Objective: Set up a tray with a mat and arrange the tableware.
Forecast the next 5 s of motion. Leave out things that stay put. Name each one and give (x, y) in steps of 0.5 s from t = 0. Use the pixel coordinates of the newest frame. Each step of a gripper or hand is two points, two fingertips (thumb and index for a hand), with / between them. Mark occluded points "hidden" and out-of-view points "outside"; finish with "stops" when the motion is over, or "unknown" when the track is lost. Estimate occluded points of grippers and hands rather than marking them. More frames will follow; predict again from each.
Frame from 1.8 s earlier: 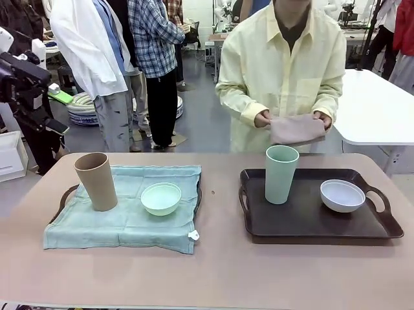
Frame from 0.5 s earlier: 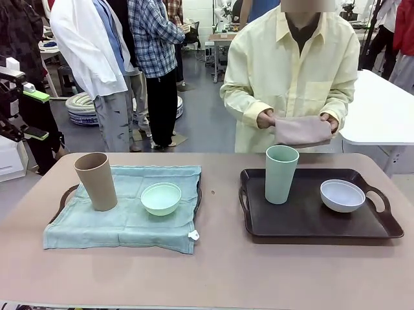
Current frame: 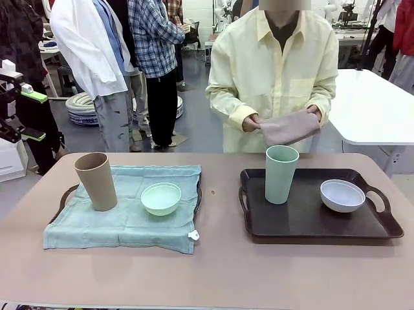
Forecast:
dusty pink cloth mat: (290, 129) (290, 124) (282, 122) (280, 121) (281, 120) (282, 120) (284, 120) (283, 121) (282, 120) (280, 119) (268, 119)
hand on the left: (262, 121)/(262, 127) (259, 119)/(262, 127) (274, 100)/(277, 113) (279, 93)/(284, 106) (279, 93)/(285, 104) (280, 92)/(286, 100) (279, 92)/(284, 101) (277, 96)/(282, 104) (263, 96)/(267, 103) (245, 95)/(247, 100) (255, 86)/(256, 91)
hand on the right: (308, 111)/(313, 116) (296, 98)/(302, 102) (284, 94)/(290, 99) (282, 92)/(286, 98) (286, 91)/(289, 98) (290, 89)/(291, 98) (284, 91)/(288, 98) (282, 94)/(286, 99) (297, 95)/(299, 100) (316, 96)/(316, 102) (301, 92)/(303, 98)
robot's left gripper: (45, 102)/(43, 136) (46, 102)/(43, 136) (46, 102)/(43, 136) (49, 100)/(46, 133) (103, 83)/(89, 103) (143, 104)/(128, 101) (182, 99)/(165, 94) (179, 99)/(162, 93) (213, 113)/(200, 99) (238, 134)/(231, 118) (248, 157)/(247, 140)
robot's right gripper: outside outside outside outside outside outside/(404, 176) outside/(393, 178) outside/(389, 178) outside/(373, 161) (396, 170)/(357, 167) (399, 175)/(360, 171)

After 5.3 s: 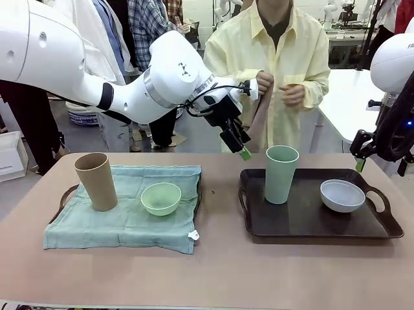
tall mint green cup: (281, 174) (281, 174) (281, 174) (281, 174) (281, 175) (285, 176) (287, 179) (291, 181) (294, 181) (294, 181) (292, 174)
dusty pink cloth mat: (257, 119) (265, 118) (279, 110) (286, 111) (279, 122) (264, 125) (266, 124) (268, 123) (268, 123) (269, 125) (272, 129)
hand on the left: (272, 77)/(272, 82) (273, 78)/(272, 83) (268, 85)/(271, 90) (265, 88)/(268, 94) (266, 81)/(267, 86) (270, 79)/(269, 86) (272, 78)/(270, 86) (271, 80)/(269, 87) (270, 81)/(270, 86) (266, 84)/(268, 90) (249, 90)/(251, 97)
hand on the right: (279, 88)/(283, 93) (273, 82)/(275, 87) (289, 71)/(290, 77) (302, 75)/(304, 79) (296, 89)/(298, 93) (274, 79)/(273, 85) (276, 79)/(275, 86) (274, 80)/(274, 87) (274, 80)/(274, 87) (279, 83)/(278, 89) (297, 87)/(296, 93)
robot's left gripper: (247, 157)/(247, 141) (247, 160)/(247, 144) (249, 174)/(252, 158) (256, 183)/(257, 167) (265, 190)/(266, 173) (273, 191)/(275, 173) (283, 192)/(284, 174) (289, 195)/(291, 176) (291, 194)/(292, 178) (294, 188)/(294, 185) (292, 191)/(292, 180)
robot's right gripper: (399, 174)/(360, 171) (396, 175)/(358, 172) (388, 184)/(352, 180) (382, 190)/(348, 186) (376, 200)/(343, 196) (372, 202)/(339, 198) (372, 203)/(339, 199) (369, 203)/(339, 200) (363, 205)/(343, 203) (355, 204)/(352, 204) (354, 203)/(353, 203)

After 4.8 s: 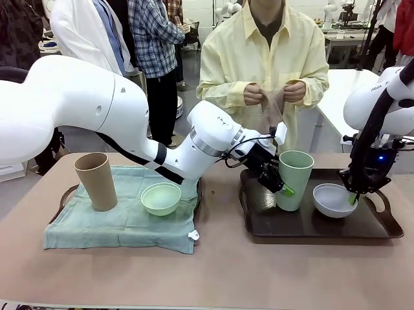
tall mint green cup: (294, 180) (288, 164) (283, 136) (282, 130) stops
pale blue bowl: (335, 200) (345, 187) (364, 163) (374, 150) (378, 145) stops
dusty pink cloth mat: (272, 128) (273, 131) (274, 119) (283, 93) (295, 109) (308, 152) (316, 185) (322, 213) stops
hand on the left: (261, 90)/(263, 97) (232, 90)/(233, 96) (219, 69)/(219, 75) (225, 41)/(226, 50) (232, 71)/(233, 80) (240, 138)/(240, 148) (248, 184)/(249, 197) (250, 198)/(244, 214) (249, 172)/(240, 181) (242, 156)/(235, 163) (233, 146)/(229, 151)
hand on the right: (285, 87)/(284, 93) (316, 86)/(314, 93) (336, 67)/(332, 74) (351, 36)/(348, 45) (369, 66)/(367, 74) (388, 137)/(390, 142) (408, 183)/(410, 191) (400, 194)/(412, 212) (356, 172)/(372, 180) (335, 154)/(346, 160) (322, 139)/(326, 145)
robot's left gripper: (292, 192)/(292, 179) (289, 188)/(289, 172) (283, 150)/(281, 135) (281, 142)/(277, 125) stops
robot's right gripper: (354, 203)/(353, 203) (357, 199)/(356, 199) (386, 165)/(384, 165) (401, 147)/(399, 147) stops

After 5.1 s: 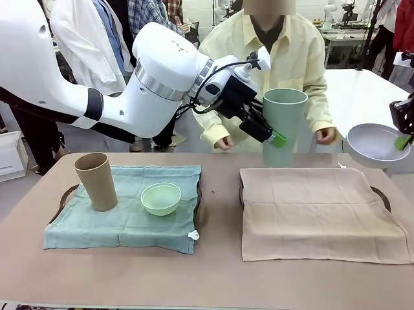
tall mint green cup: (283, 127) (279, 146) (278, 161) (281, 169) (280, 173) (279, 177) stops
pale blue bowl: (378, 145) (364, 163) (351, 180) (339, 189) (334, 195) (333, 200) stops
robot's left gripper: (283, 142)/(279, 125) (277, 156)/(275, 140) (276, 175)/(277, 158) (279, 184)/(281, 165) (277, 187)/(278, 170) (275, 193)/(277, 174) (274, 195)/(276, 175) (268, 197)/(268, 180) (233, 193)/(228, 177) (200, 170)/(185, 160) (192, 155)/(168, 145)
robot's right gripper: (401, 148)/(399, 148) (391, 162)/(389, 162) (371, 183)/(370, 183) (359, 191)/(357, 191) (352, 198)/(351, 198) (360, 202)/(341, 200) (359, 202)/(343, 200) (380, 193)/(349, 191) (411, 187)/(376, 186) outside/(393, 166) outside/(389, 158)

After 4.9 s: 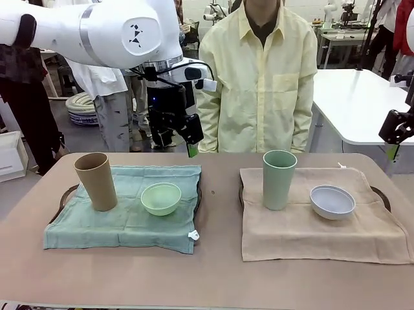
robot's left gripper: (192, 155)/(168, 145) (195, 157)/(173, 148) (195, 157)/(172, 148) (195, 157)/(172, 148) (182, 154)/(160, 145) (138, 143)/(115, 141) (95, 128)/(80, 139) (53, 126)/(44, 148) (24, 131)/(18, 158) (15, 125)/(14, 153) (22, 127)/(19, 154)
robot's right gripper: outside/(391, 158) outside/(391, 155) outside/(391, 155) outside/(391, 155) outside/(383, 158) outside/(398, 155) outside outside outside outside outside

